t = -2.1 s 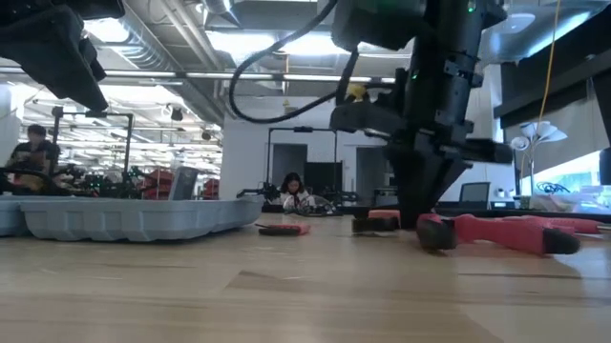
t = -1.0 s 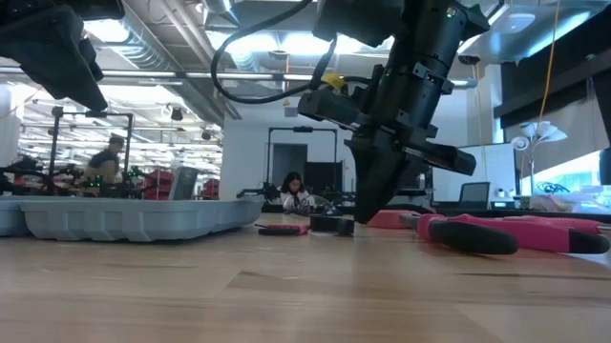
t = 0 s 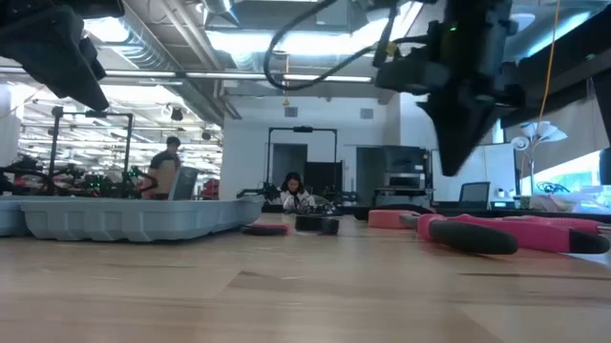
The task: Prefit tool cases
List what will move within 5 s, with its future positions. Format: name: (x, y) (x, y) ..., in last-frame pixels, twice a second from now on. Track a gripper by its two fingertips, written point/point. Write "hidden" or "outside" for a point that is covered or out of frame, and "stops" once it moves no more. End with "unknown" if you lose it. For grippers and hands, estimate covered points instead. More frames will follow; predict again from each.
pink and black pliers: (504, 234) (504, 234) (504, 234) (438, 231) (421, 231) (423, 231) (430, 231) (430, 231) (430, 231) (425, 231) (415, 231)
robot's left gripper: (108, 107)/(108, 107) (108, 107)/(108, 107) (115, 106)/(115, 106) (115, 105)/(115, 105) (114, 106)/(114, 106) (116, 106)/(116, 106) (117, 106)/(117, 106) (166, 89)/(166, 89) (285, 156)/(285, 156) (343, 230)/(343, 230) (365, 227)/(365, 227)
robot's right gripper: (450, 174)/(450, 174) (529, 203)/(529, 203) outside (468, 232)/(468, 232) (438, 225)/(438, 225) (398, 218)/(398, 218) (415, 212)/(415, 212) (463, 221)/(463, 221) (458, 198)/(458, 198) (461, 218)/(461, 218) (431, 238)/(431, 238)

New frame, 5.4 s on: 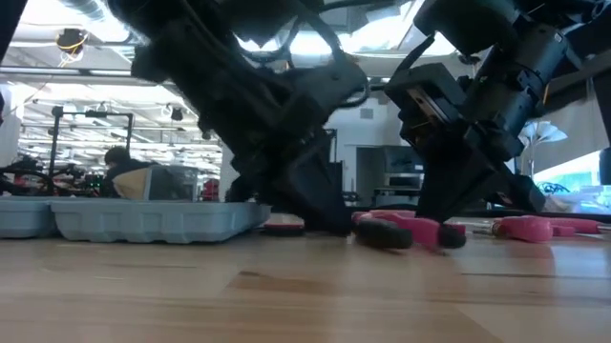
pink tape measure with black strap: (393, 219) (393, 219) (393, 219) (393, 219) (384, 219) (395, 221) (427, 225) (439, 227) (439, 227) (433, 227) (433, 227)
robot's left gripper: (346, 228)/(346, 228) (313, 174)/(313, 174) (211, 129)/(211, 129) (167, 141)/(167, 141) (166, 141)/(166, 141) (166, 141)/(166, 141) (166, 141)/(166, 141) (166, 141)/(166, 141) (163, 140)/(163, 140) stops
robot's right gripper: (420, 230)/(420, 230) (422, 214)/(422, 214) (449, 161)/(449, 161) (400, 200)/(400, 200) (398, 211)/(398, 211) (405, 219)/(405, 219) (456, 231)/(456, 231) (471, 233)/(471, 233) (454, 228)/(454, 228) (444, 202)/(444, 202) (499, 161)/(499, 161)

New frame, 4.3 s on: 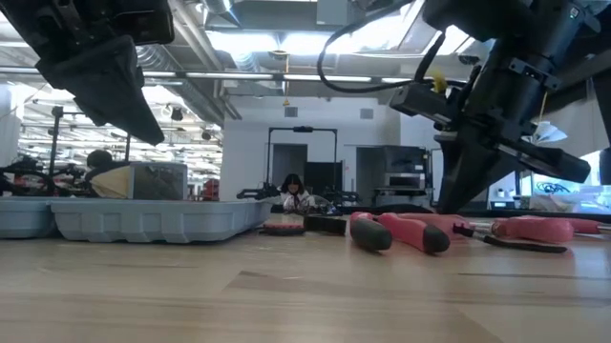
pink screwdriver bit holder: hidden hidden hidden hidden hidden hidden (475, 230) (486, 232) (495, 233) (503, 235) (512, 237)
robot's right gripper: (449, 223)/(449, 223) (481, 172)/(481, 172) (493, 169)/(493, 169) (442, 207)/(442, 207) (450, 212)/(450, 212) (448, 220)/(448, 220) (458, 222)/(458, 222) (483, 225)/(483, 225) (494, 226)/(494, 226) (509, 230)/(509, 230) (508, 226)/(508, 226)

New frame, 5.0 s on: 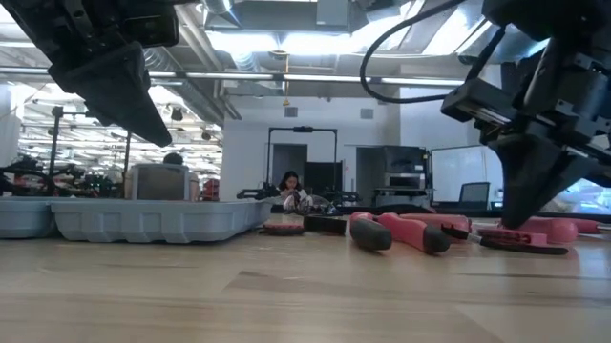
pink tape measure with black strap: (433, 227) (433, 227) (431, 227) (429, 227) (427, 227) (417, 226) stops
pink screwdriver bit holder: (512, 237) (512, 237) (506, 238) (500, 238) (491, 237) (477, 235) (465, 232) (465, 232) (482, 231) stops
robot's right gripper: (508, 226)/(508, 226) (486, 219)/(486, 219) (502, 223)/(502, 223) (509, 237)/(509, 237) (499, 243)/(499, 243) (486, 240)/(486, 240) (474, 234)/(474, 234) (475, 231)/(475, 231) (474, 210)/(474, 210) (487, 214)/(487, 214) (462, 212)/(462, 212)

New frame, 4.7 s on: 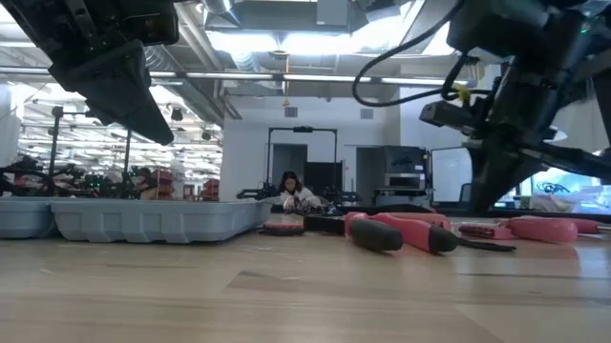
clear tester screwdriver: (480, 228) (480, 228) (480, 228) (480, 228) (480, 228) (483, 228) (490, 229) (514, 232) (540, 235) stops
robot's right gripper: (474, 212)/(474, 212) (456, 210)/(456, 210) (425, 208)/(425, 208) (417, 223)/(417, 223) (419, 224)/(419, 224) (421, 226)/(421, 226) (432, 229)/(432, 229) (451, 235)/(451, 235) (455, 233)/(455, 233) (455, 215)/(455, 215) (457, 223)/(457, 223)

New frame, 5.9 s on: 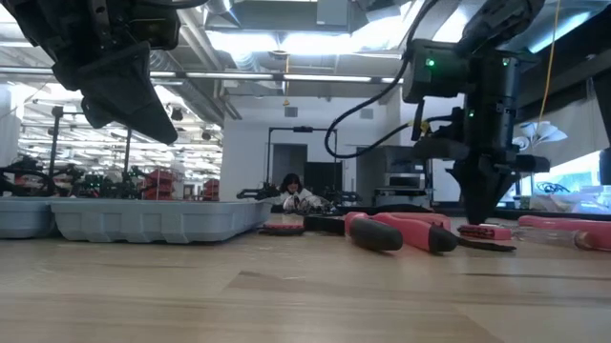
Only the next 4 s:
pink utility knife: (559, 225) (559, 225) (559, 225) (559, 225) (559, 225) (562, 225) (570, 225) (577, 226) (577, 226)
robot's left gripper: (176, 139)/(176, 139) (175, 139)/(175, 139) (175, 139)/(175, 139) (178, 138)/(178, 138) (178, 138)/(178, 138) (178, 137)/(178, 137) (178, 137)/(178, 137) (161, 133)/(161, 133) (205, 29)/(205, 29)
robot's right gripper: (476, 226)/(476, 226) (501, 217)/(501, 217) (526, 232)/(526, 232) (529, 229)/(529, 229) (495, 198)/(495, 198) (524, 227)/(524, 227) (539, 228)/(539, 228) (550, 226)/(550, 226) (463, 131)/(463, 131)

